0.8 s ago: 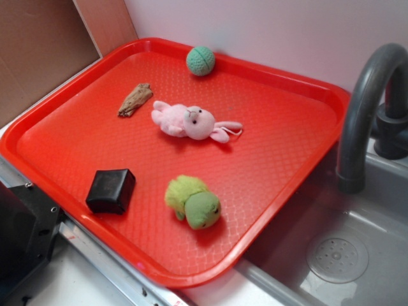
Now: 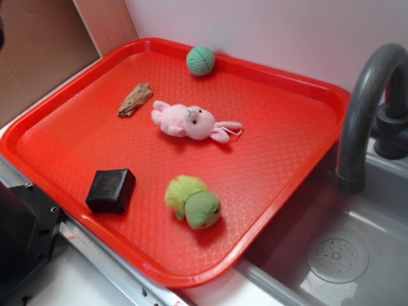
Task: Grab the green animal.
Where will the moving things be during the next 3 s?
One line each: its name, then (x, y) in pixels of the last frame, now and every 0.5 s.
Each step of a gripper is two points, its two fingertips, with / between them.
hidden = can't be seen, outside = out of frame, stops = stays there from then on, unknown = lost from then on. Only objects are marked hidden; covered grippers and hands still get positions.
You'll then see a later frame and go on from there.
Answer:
green plush turtle: (193, 202) (193, 202) (193, 202) (193, 202) (193, 202) (174, 166) (154, 130)
robot's right gripper: outside (84, 53)/(55, 89) (171, 100)/(127, 136) (190, 143)/(150, 181) (195, 181)/(161, 223) (196, 196)/(167, 238) (178, 184)/(162, 212)

